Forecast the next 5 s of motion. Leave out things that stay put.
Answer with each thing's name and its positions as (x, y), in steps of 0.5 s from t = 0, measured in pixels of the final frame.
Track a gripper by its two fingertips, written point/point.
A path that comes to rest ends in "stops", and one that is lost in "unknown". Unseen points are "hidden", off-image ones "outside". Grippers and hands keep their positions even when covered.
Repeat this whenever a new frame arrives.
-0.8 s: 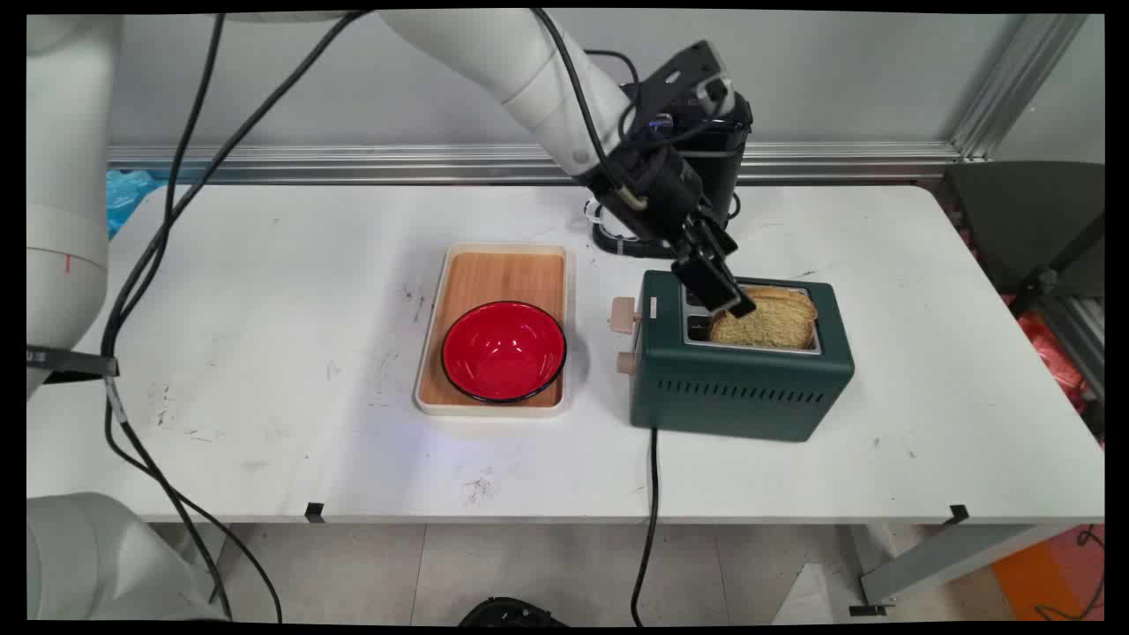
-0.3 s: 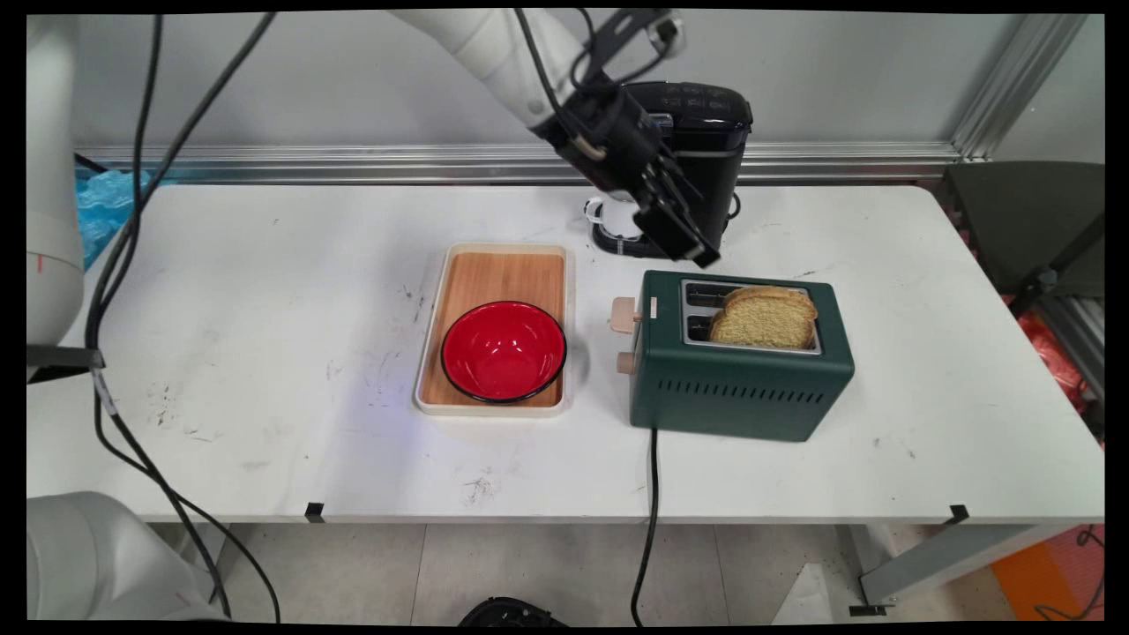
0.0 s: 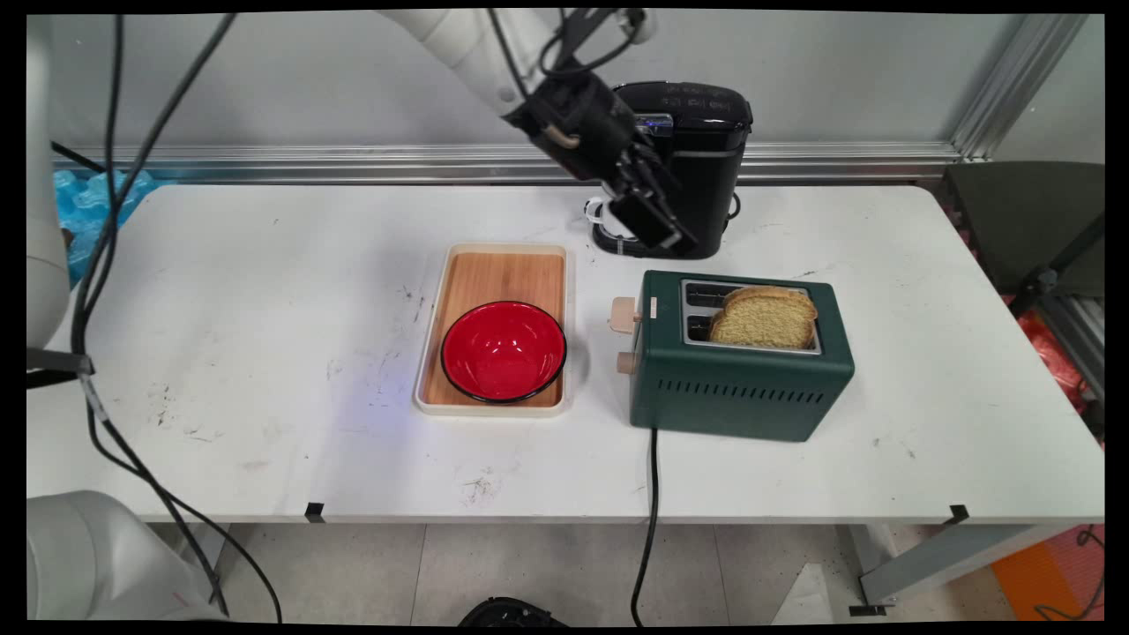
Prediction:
beige toaster lever: (623, 316) (623, 316) (623, 316) (623, 316) (623, 316) (623, 316) (623, 318) (622, 322) (622, 329) (621, 336) (620, 342)
robot gripper: (670, 249)/(690, 240) (614, 265)/(617, 213) (607, 264)/(610, 229) (603, 262)/(608, 248) (618, 279)/(622, 272) (623, 308)/(627, 301) (623, 320)/(626, 313) (623, 325)/(626, 318) (623, 329)/(626, 322) (623, 333)/(626, 326) (619, 337)/(624, 330)

